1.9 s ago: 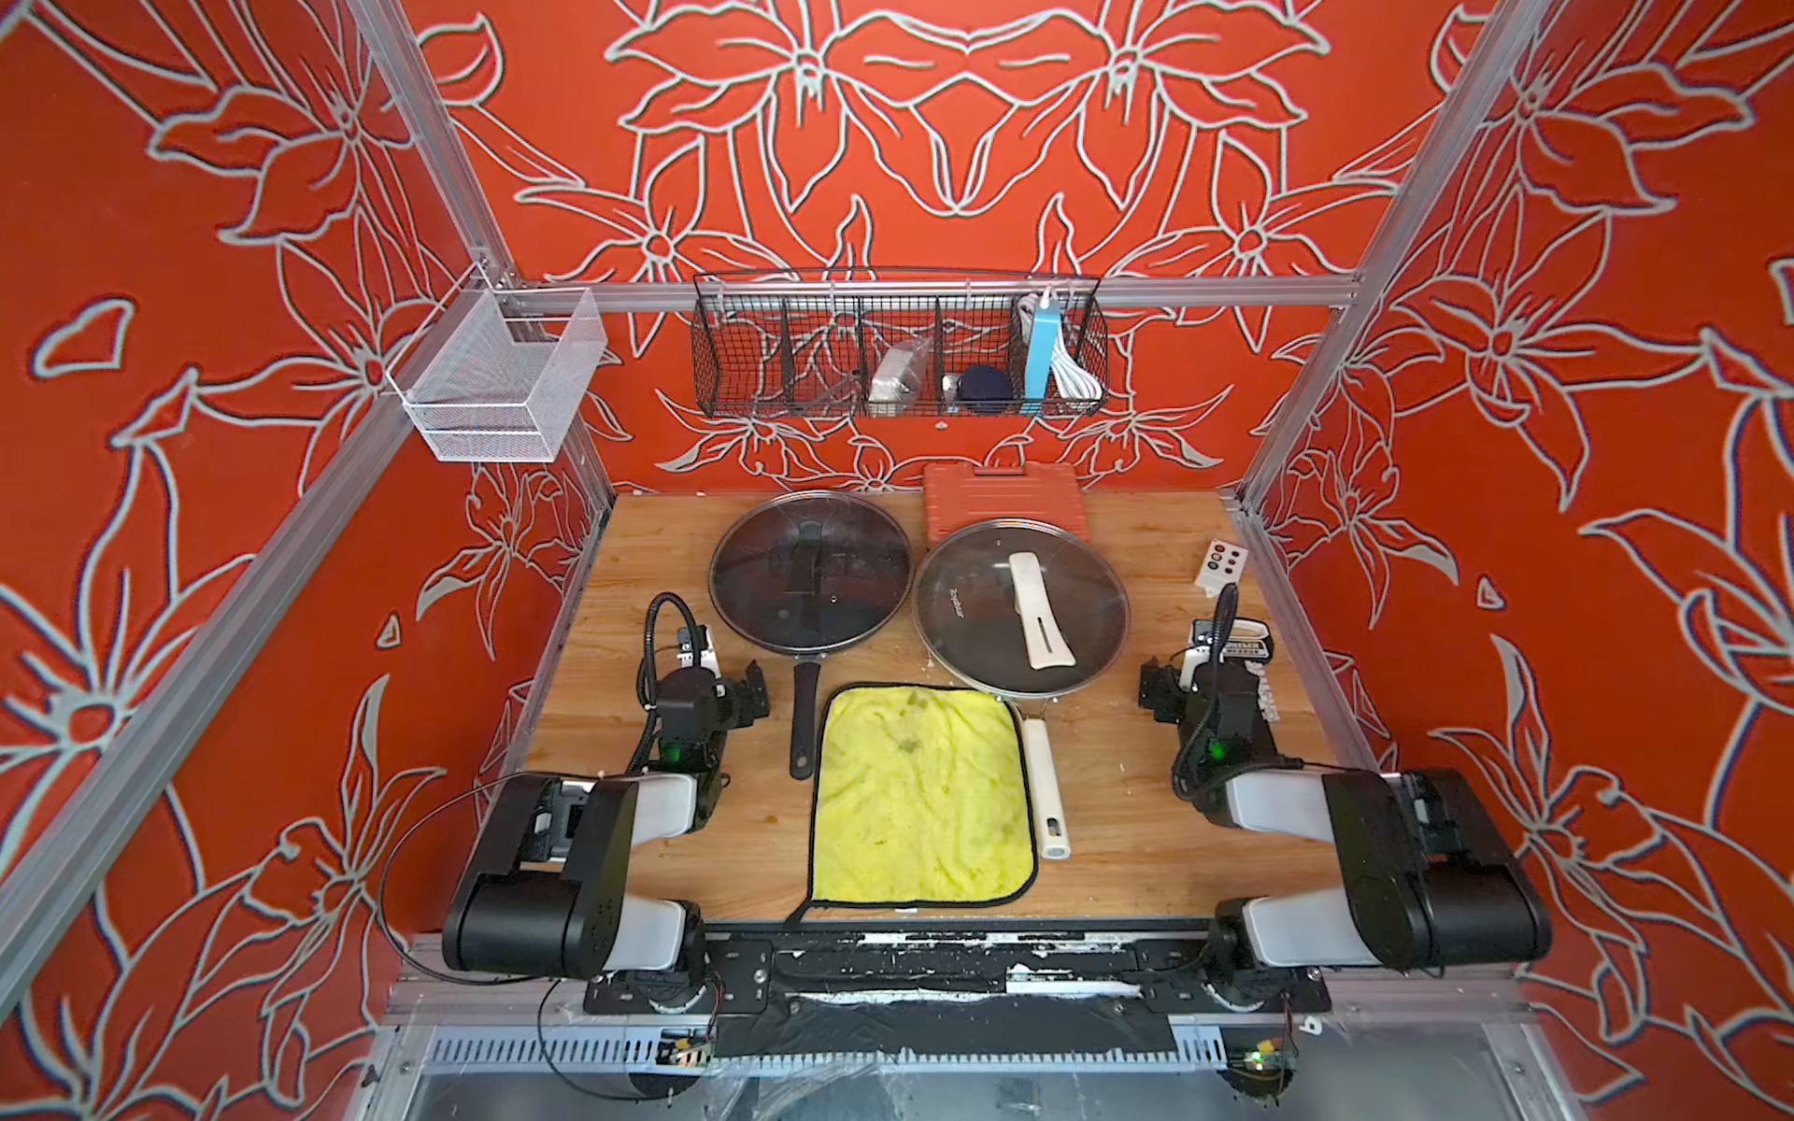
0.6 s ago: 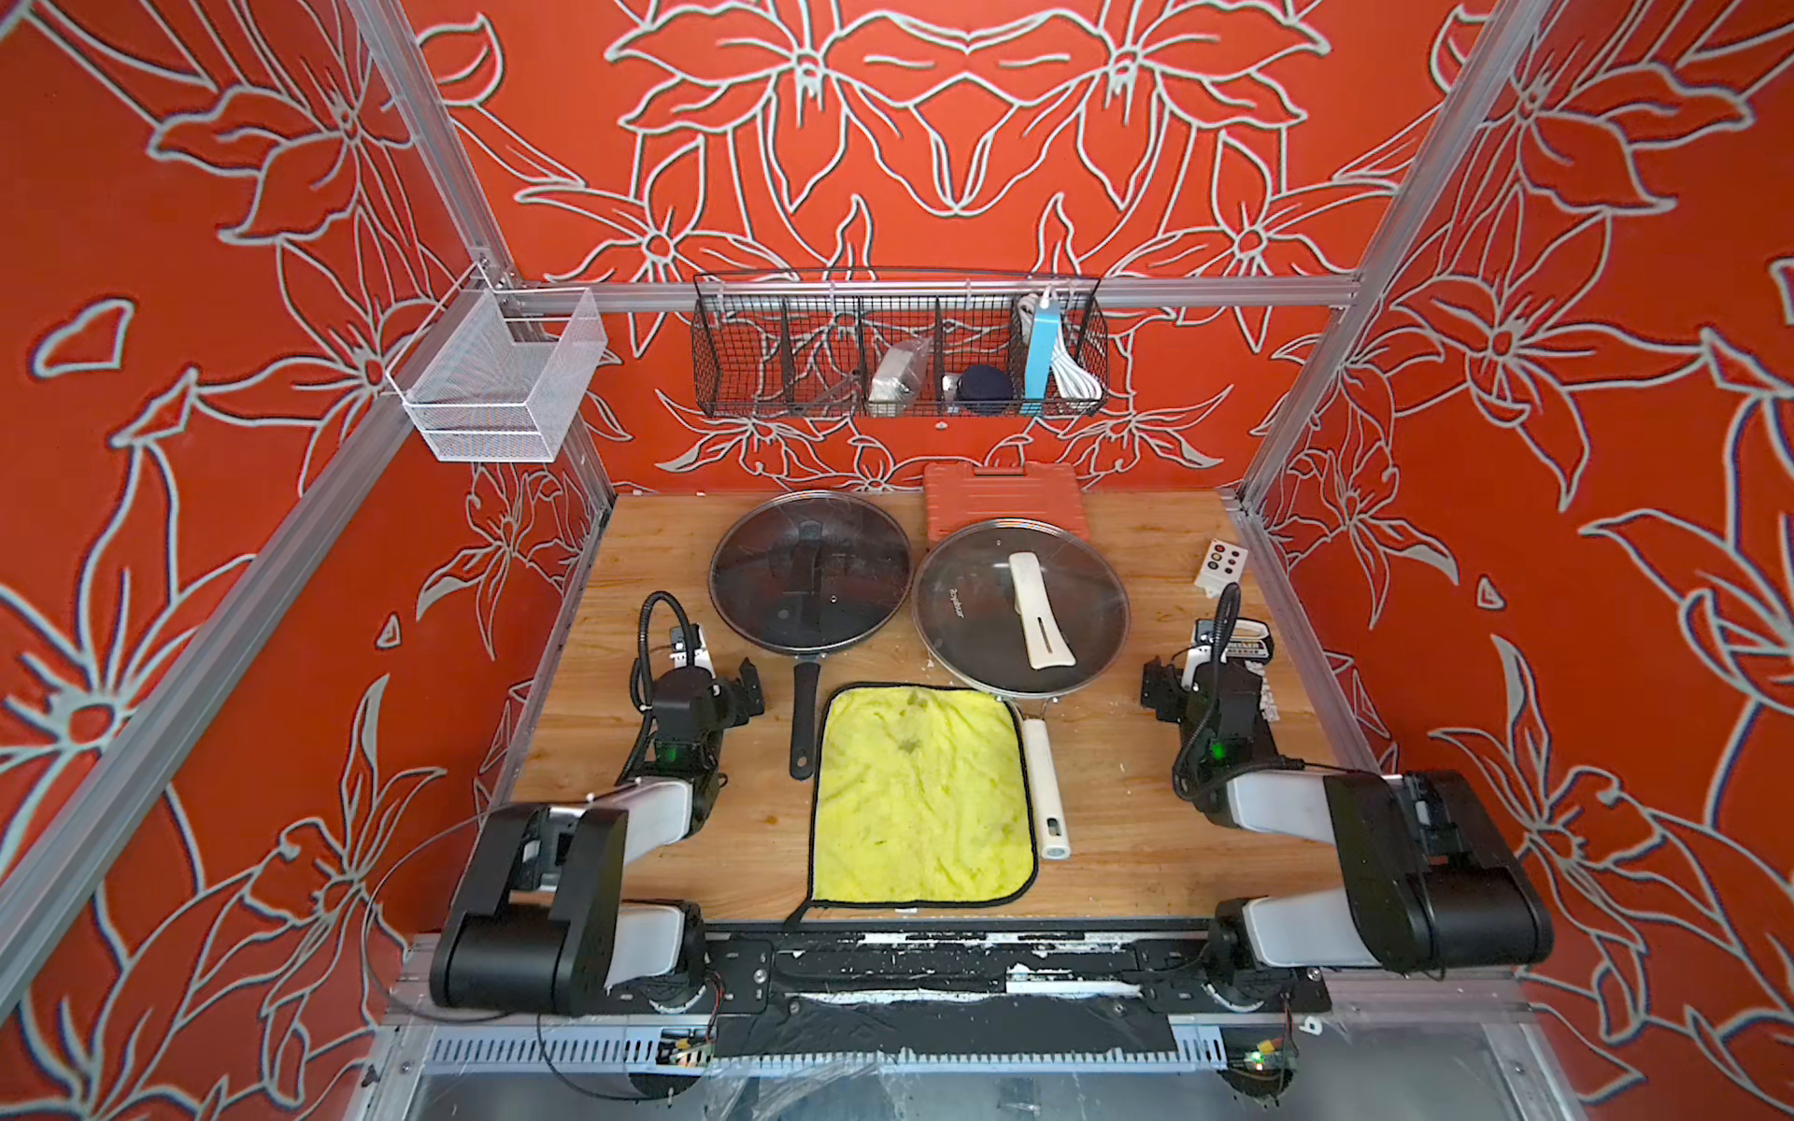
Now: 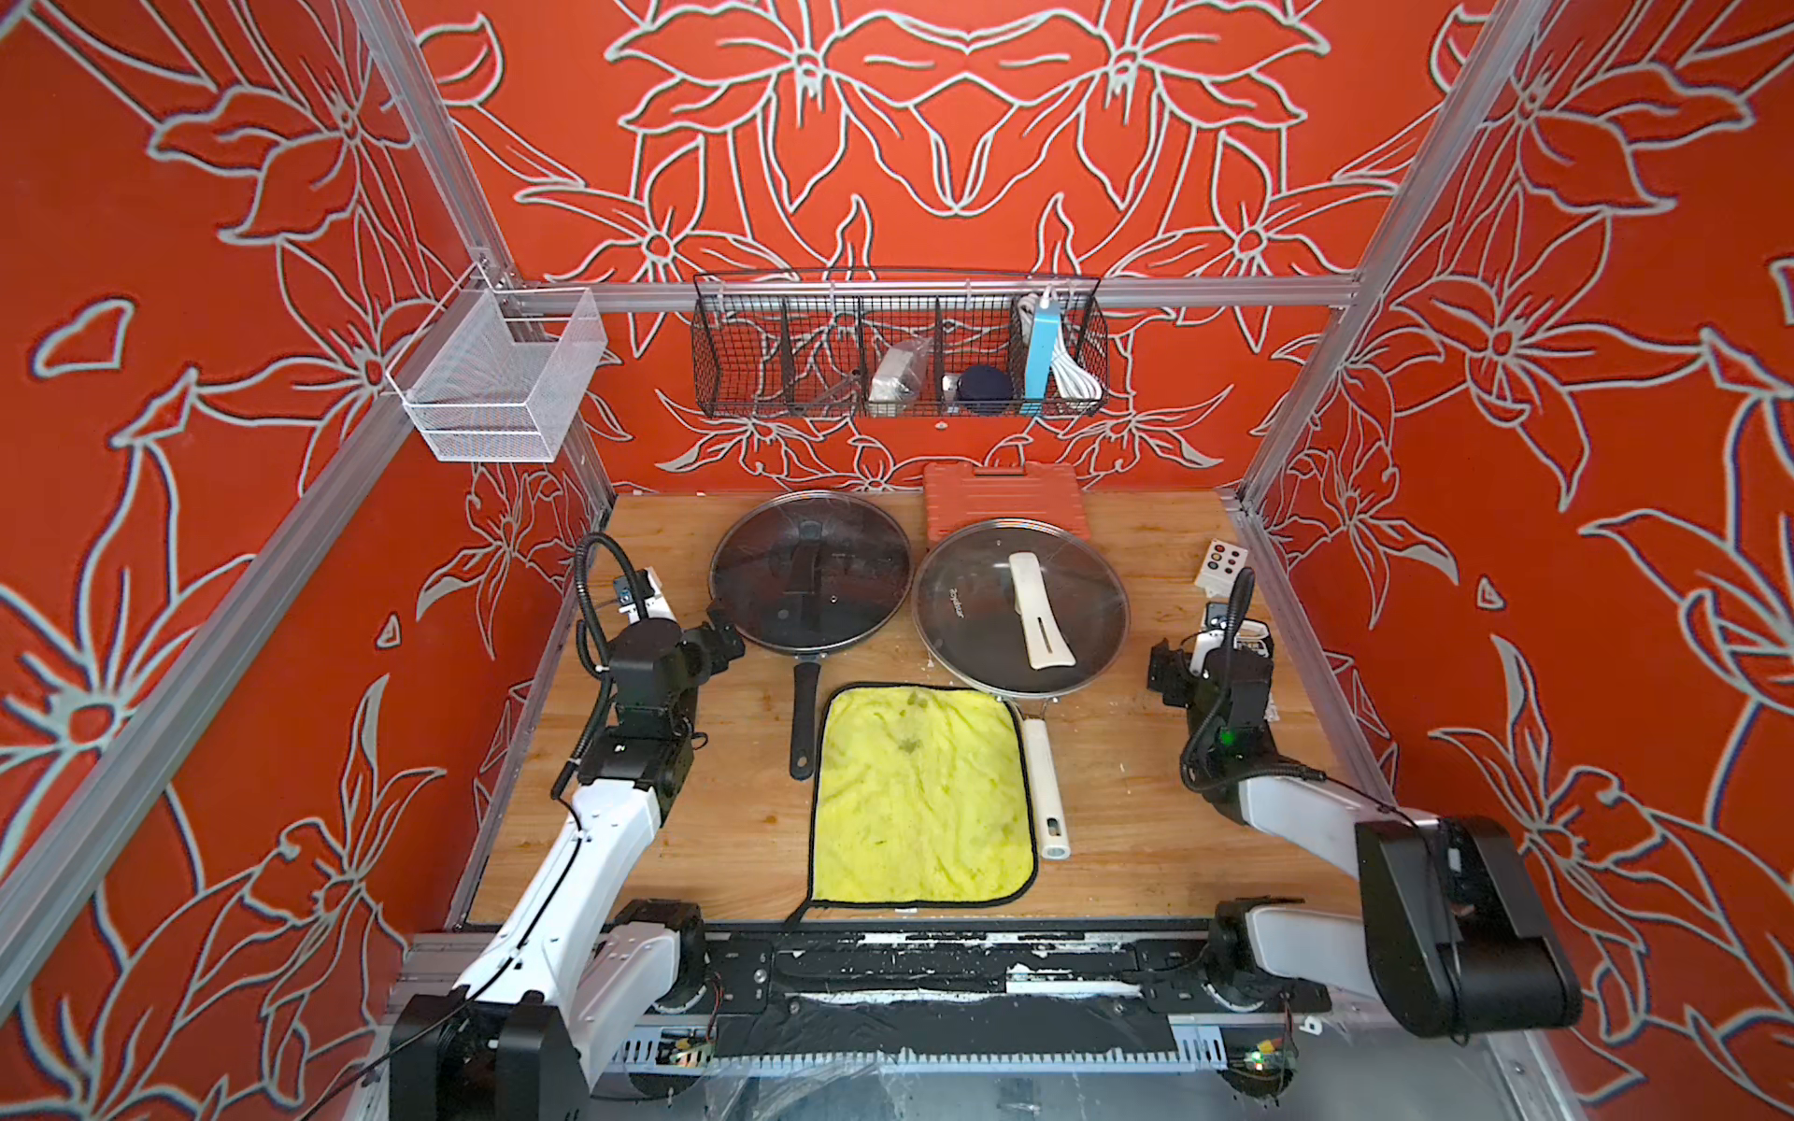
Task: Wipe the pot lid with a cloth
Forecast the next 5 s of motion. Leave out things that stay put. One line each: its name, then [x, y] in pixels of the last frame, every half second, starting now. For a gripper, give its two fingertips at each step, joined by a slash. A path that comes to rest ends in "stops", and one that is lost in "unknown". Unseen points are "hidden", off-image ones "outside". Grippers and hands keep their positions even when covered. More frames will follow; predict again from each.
left gripper: [723, 611]/[712, 622] [748, 563]/[734, 575] [792, 556]/[764, 562] [835, 549]/[793, 549] [835, 569]/[787, 569] [835, 582]/[785, 582] [837, 575]/[789, 575] [834, 571]/[794, 571] [827, 569]/[799, 569] stops
right gripper: [1155, 647]/[1166, 647] [1163, 617]/[1175, 617] [1120, 671]/[1125, 652] [1076, 726]/[1076, 687] [1036, 772]/[1030, 727] [1010, 809]/[995, 757] [1004, 817]/[986, 762] [1004, 820]/[984, 764] [1004, 823]/[984, 767] [1001, 827]/[980, 772] [996, 833]/[973, 779]

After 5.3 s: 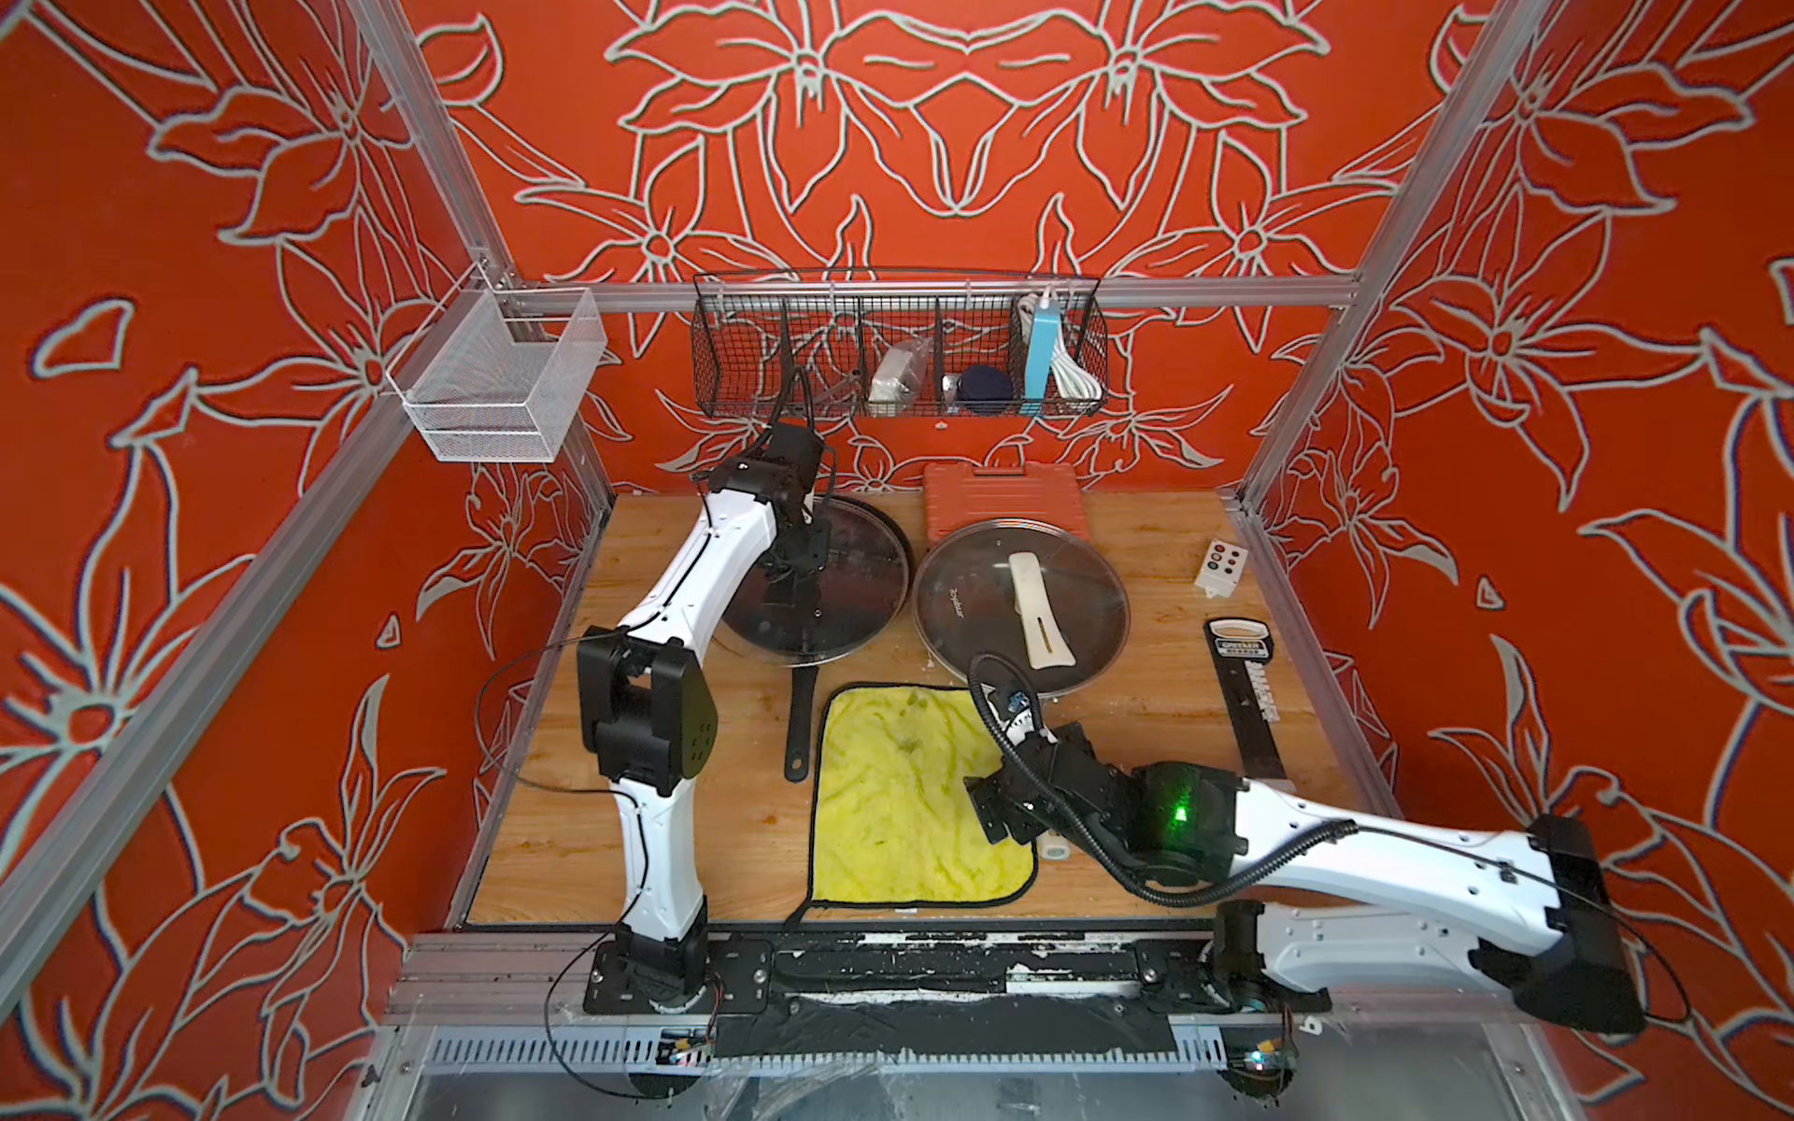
glass pot lid with black handle: [807, 577] [790, 599] [778, 624] [763, 634] [750, 629] [760, 628] [788, 630] [816, 610] [845, 585] [874, 560] [887, 555]
yellow cloth: [919, 796] [919, 796] [919, 796] [919, 796] [917, 797] [916, 801] [921, 806] [919, 768] [914, 720] [909, 671] [915, 659]
left gripper: [807, 569]/[785, 569] [770, 601]/[749, 604] [751, 628]/[734, 636] [736, 634]/[723, 647] [725, 627]/[714, 641] [734, 626]/[723, 640] [760, 627]/[749, 644] [787, 608]/[776, 624] [814, 584]/[805, 599] [841, 560]/[833, 574] [853, 555]/[845, 569]
right gripper: [992, 838]/[970, 782] [971, 862]/[945, 809] [939, 880]/[908, 820] [914, 880]/[883, 810] [904, 858]/[884, 808] [917, 828]/[910, 810] [954, 804]/[948, 789] [947, 752]/[943, 738] [929, 693]/[927, 679] [912, 634]/[911, 620] [902, 615]/[902, 601]

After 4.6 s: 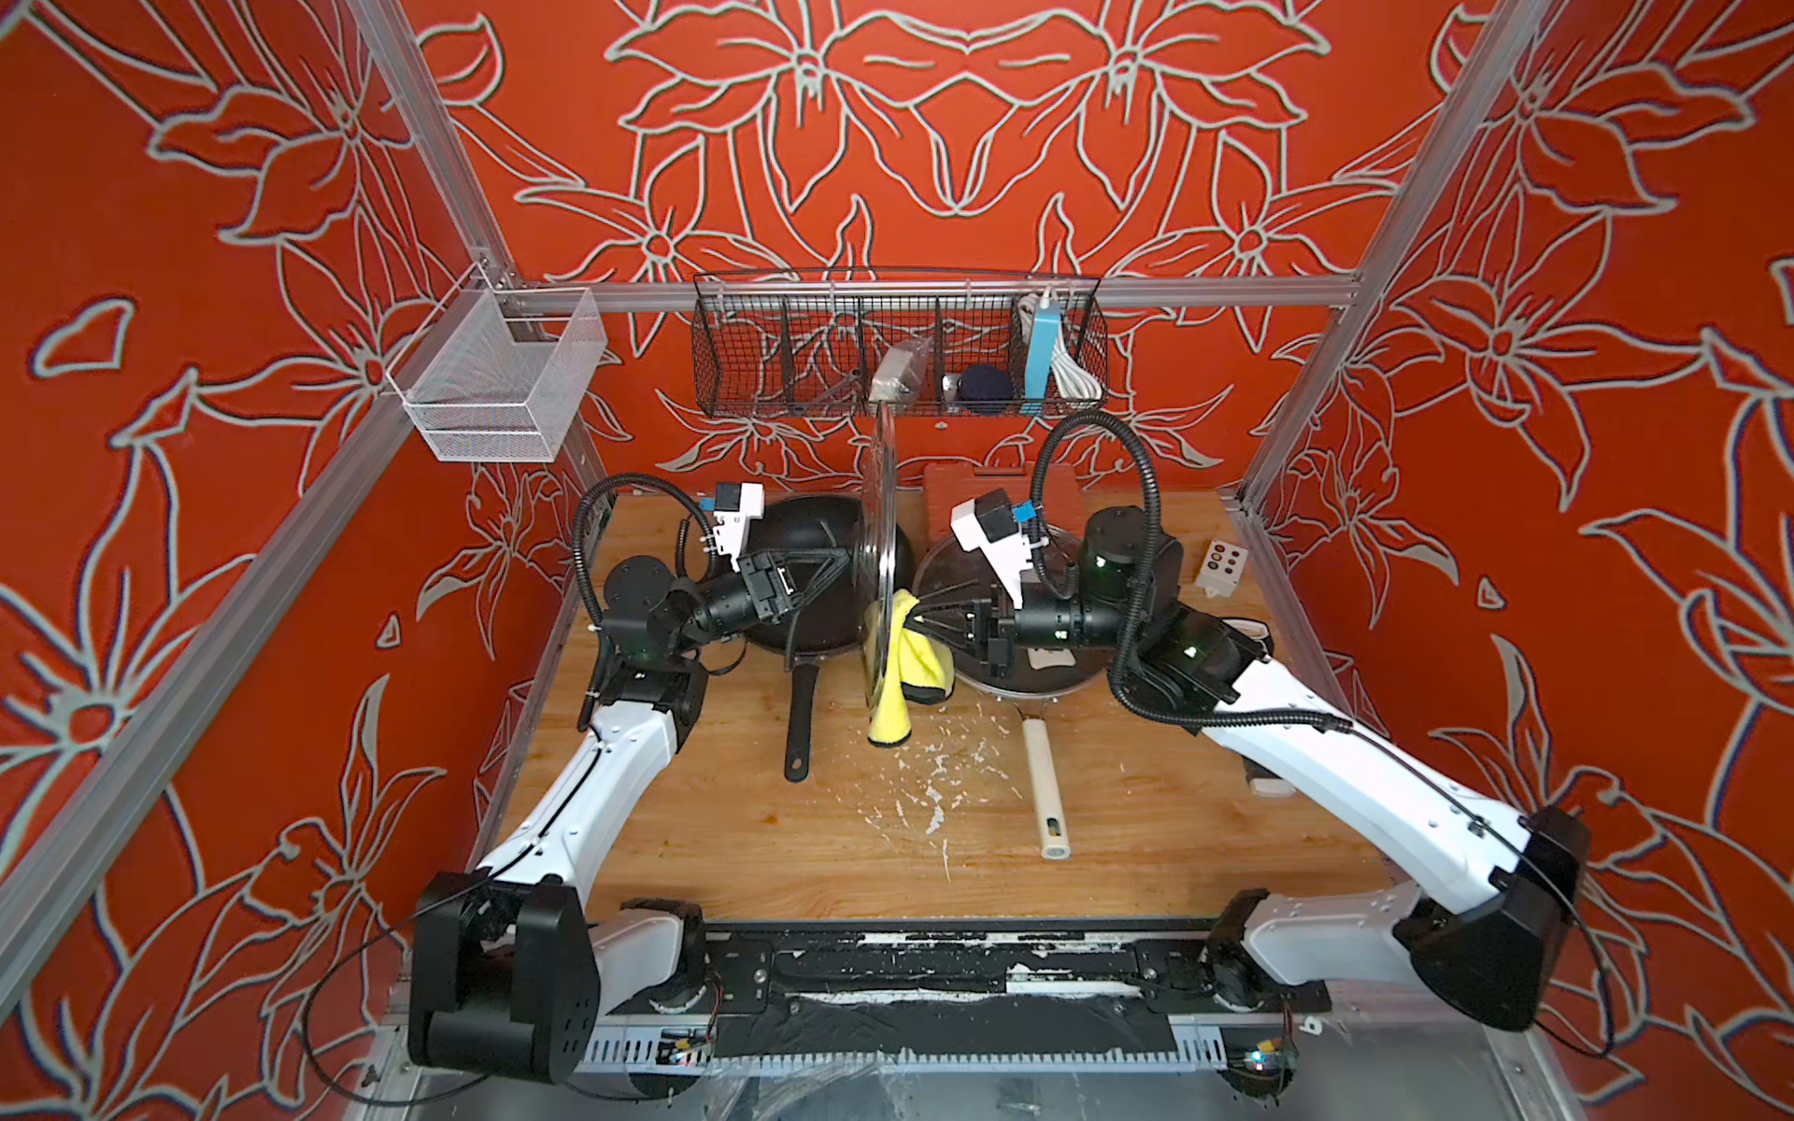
yellow cloth: [908, 661] [917, 659] [919, 650] [922, 597] [926, 550] [931, 513] [932, 495] [916, 510] [909, 540] [905, 580] [903, 635]
right gripper: [908, 622]/[908, 608] [900, 614]/[900, 600] [900, 600]/[900, 586] [905, 546]/[905, 532] [909, 497]/[911, 483] [911, 456]/[914, 443] [909, 433]/[912, 421] [907, 450]/[910, 437] [908, 487]/[911, 473] [903, 538]/[904, 524] [896, 596]/[896, 582]

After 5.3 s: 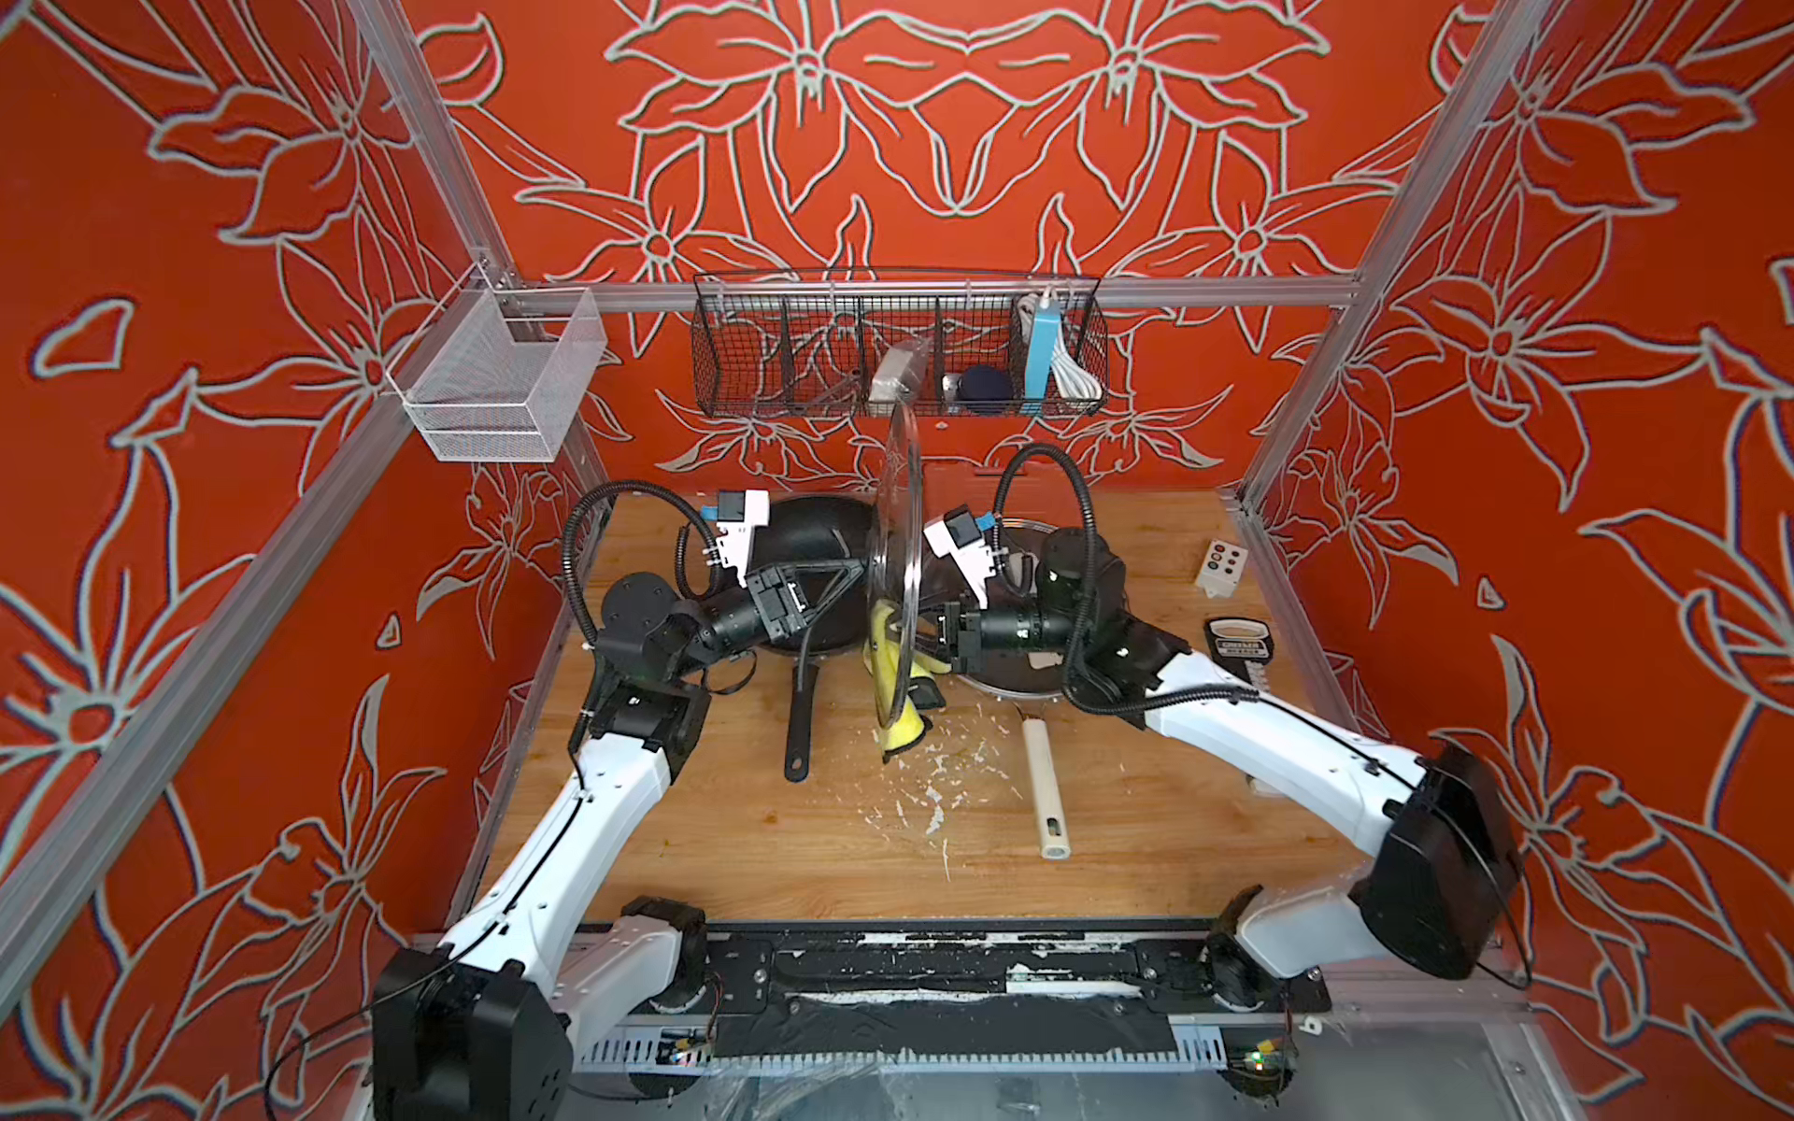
yellow cloth: [903, 675] [922, 695] [917, 628] [915, 577] [914, 527] [911, 566] [907, 594] [904, 606] [907, 609] [914, 610] [938, 610]
right gripper: [894, 633]/[894, 619] [905, 645]/[905, 631] [894, 575]/[897, 560] [893, 521]/[896, 507] [891, 468]/[894, 454] [889, 510]/[891, 496] [888, 545]/[891, 531] [886, 561]/[889, 547] [899, 563]/[902, 549] [921, 563]/[924, 549] [956, 562]/[959, 548]

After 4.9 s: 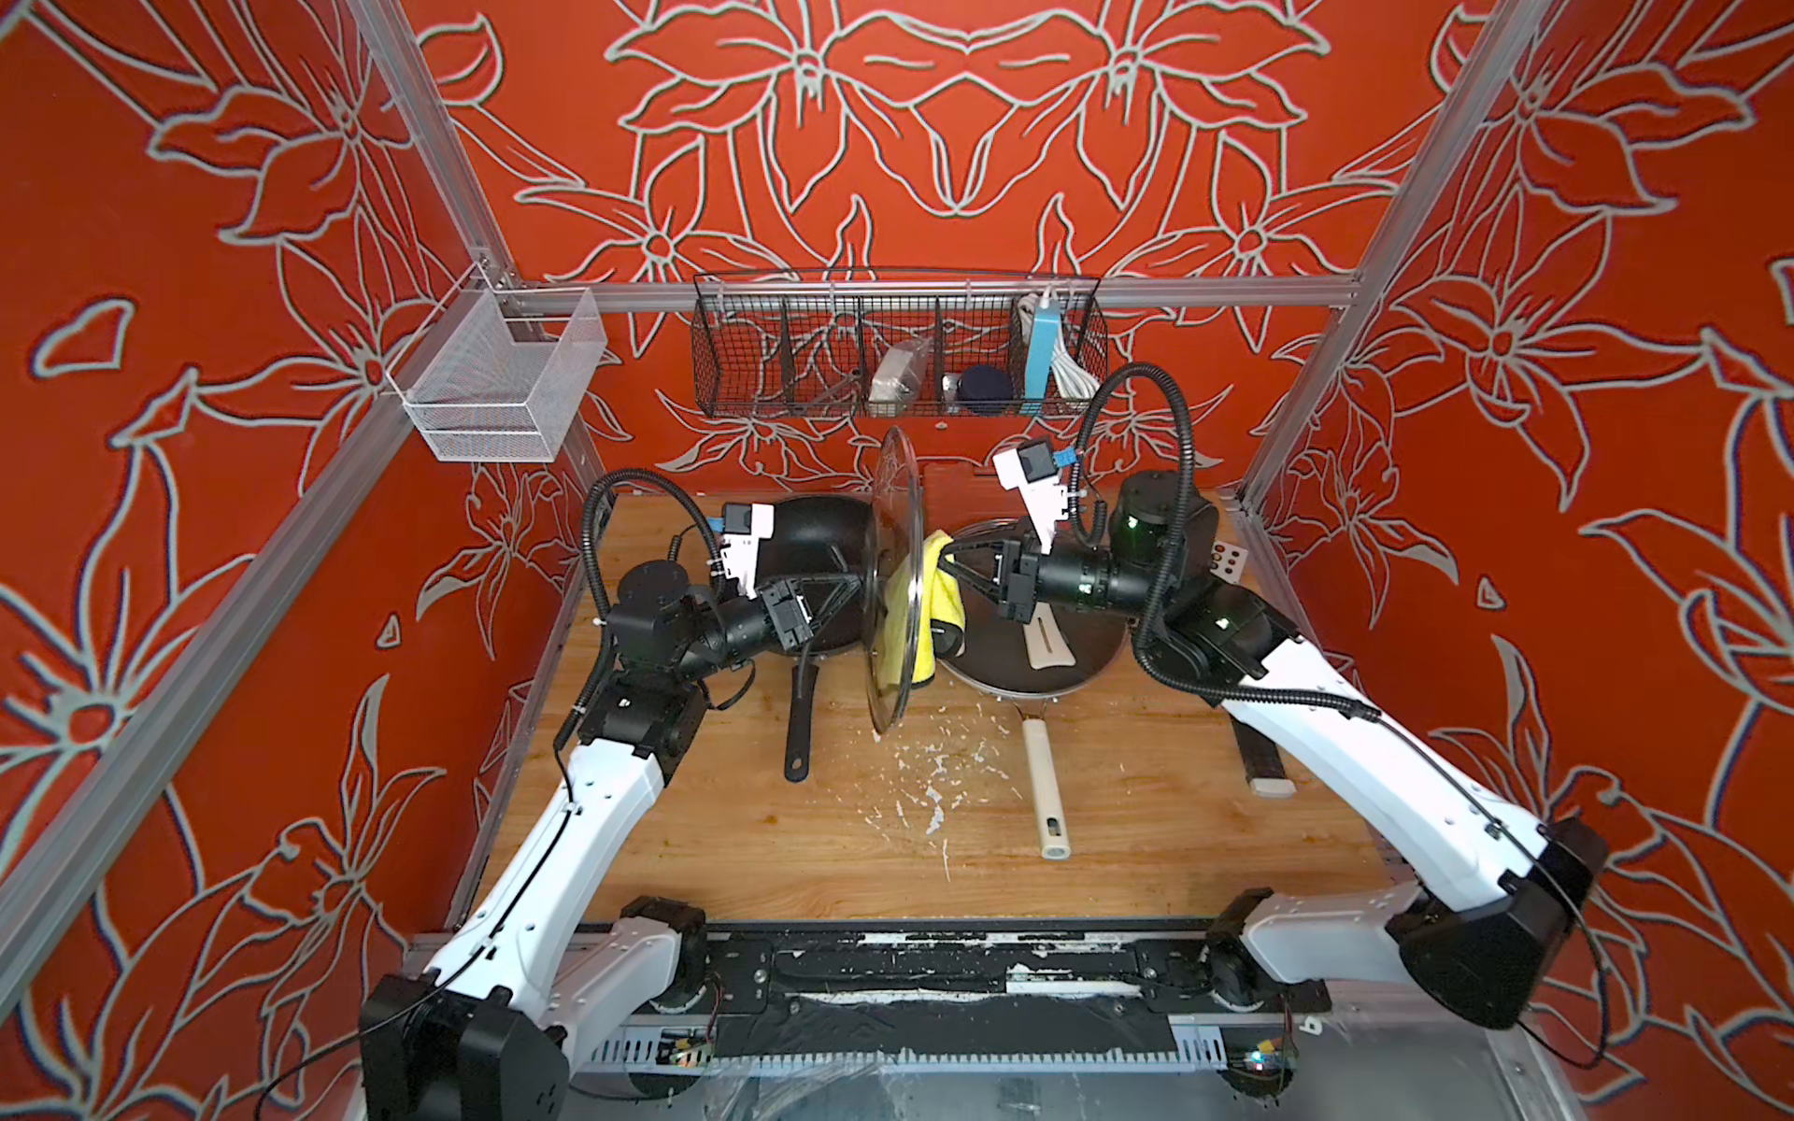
glass pot lid with black handle: [894, 577] [884, 611] [889, 670] [905, 715] [924, 740] [942, 762] [954, 758] [958, 753] [954, 747] [947, 734] [942, 737]
yellow cloth: [919, 611] [1012, 607] [1047, 629] [1038, 654] [1025, 669] [1009, 675] [955, 637] [932, 628] [954, 628] [1015, 656] [987, 639]
left gripper: [858, 580]/[849, 594] [860, 602]/[849, 616] [876, 650]/[861, 664] [899, 690]/[882, 704] [921, 715]/[905, 729] [942, 737]/[925, 751] [951, 734]/[935, 748] [954, 730]/[937, 744] [946, 724]/[929, 738] stops
right gripper: [939, 563]/[942, 549] [1023, 559]/[1026, 545] [1053, 580]/[1056, 566] [1033, 607]/[1034, 593] [1003, 630]/[1002, 616] [967, 645]/[964, 631] [908, 615]/[905, 601] [891, 609]/[888, 595] [931, 611]/[928, 597] [992, 628]/[990, 614] [939, 605]/[936, 591]

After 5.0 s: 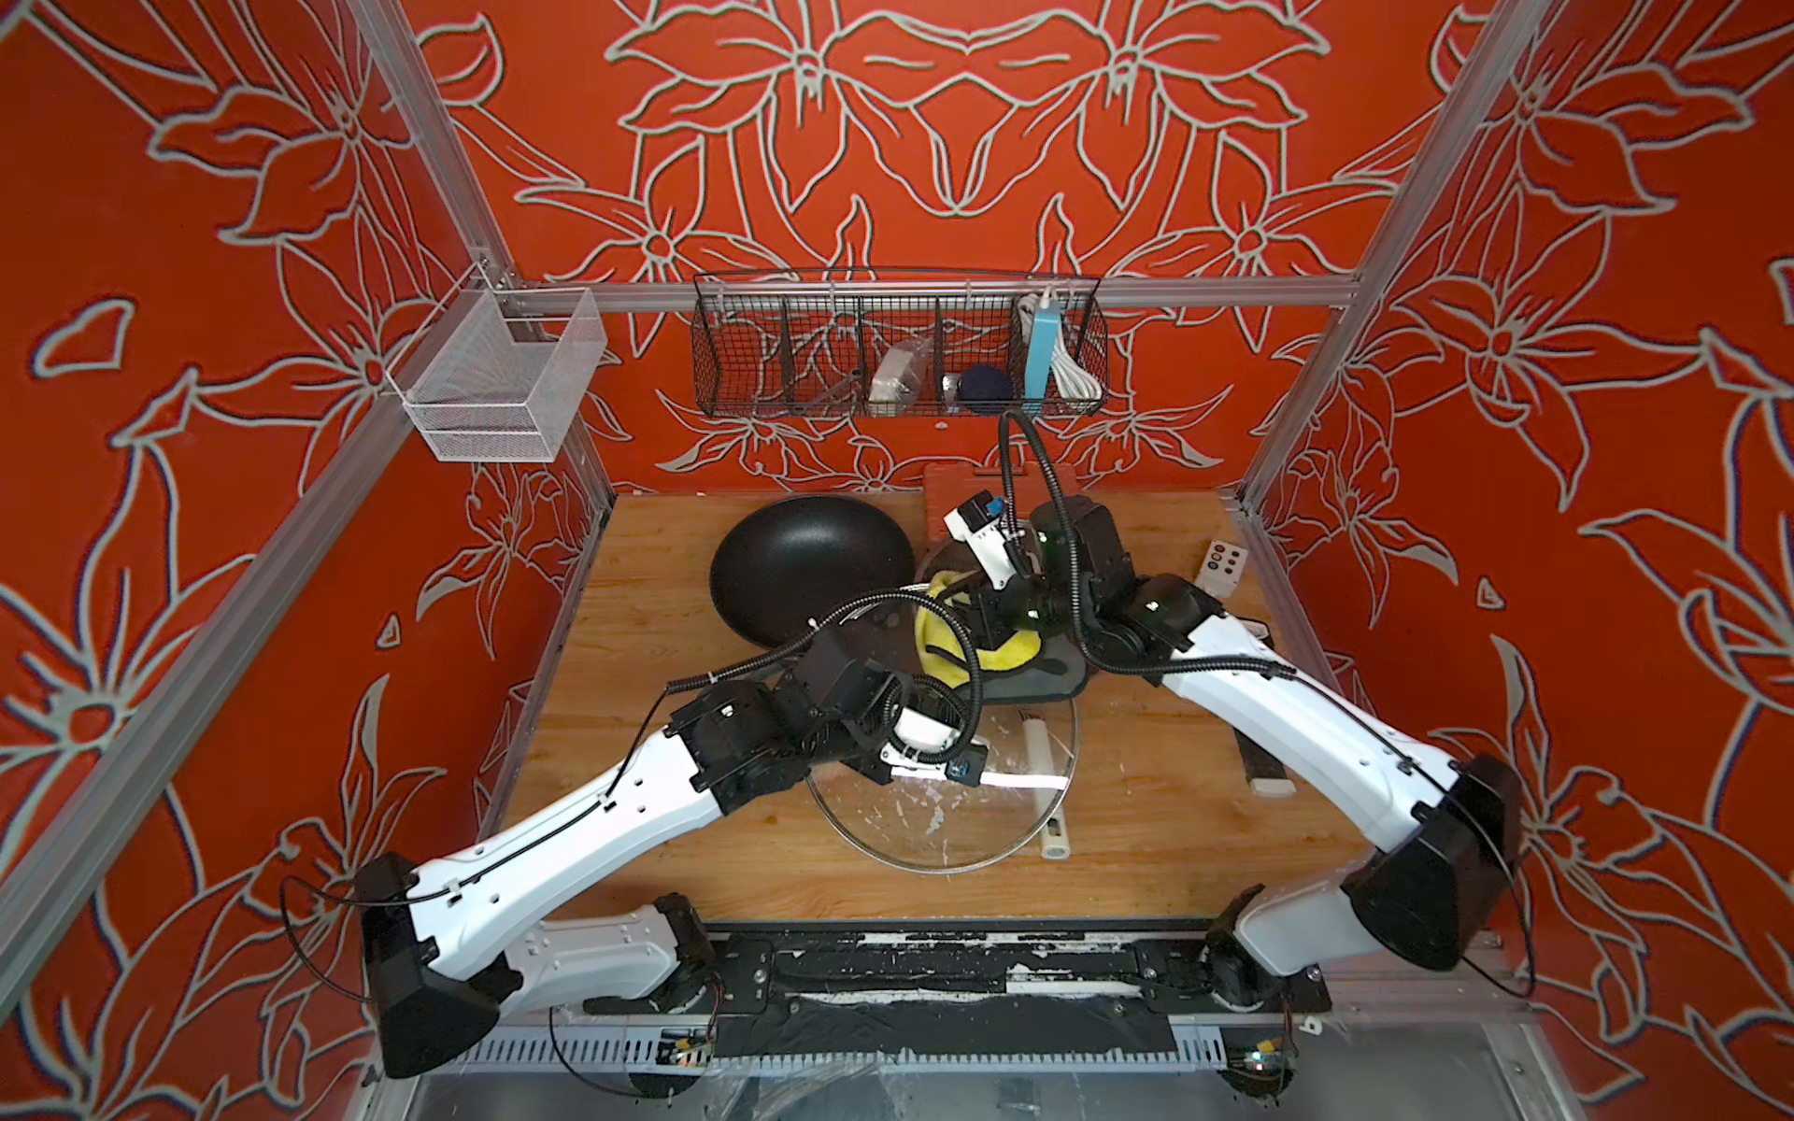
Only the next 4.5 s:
glass pot lid with black handle: [942, 737] [945, 734] [945, 729] [933, 720] [933, 717] [922, 703] [927, 701] [928, 703] [933, 706] [939, 692]
yellow cloth: [987, 639] [900, 614] [891, 614] [911, 605] [964, 608] [1012, 659] [1012, 696] [1009, 695] [992, 642] [975, 608]
left gripper: [936, 715]/[919, 729] [942, 712]/[925, 726] [939, 706]/[922, 720] [925, 698]/[908, 712] [922, 695]/[905, 709] [914, 684]/[897, 698] [918, 679]/[902, 693] [922, 681]/[905, 695] stops
right gripper: [939, 605]/[936, 591] [858, 600]/[855, 586] [869, 597]/[866, 583] [931, 597]/[928, 583] [981, 645]/[978, 631] [1023, 698]/[1020, 684] [1014, 710]/[1011, 695] [984, 659]/[981, 645] [950, 600]/[947, 586] [956, 583]/[956, 569]

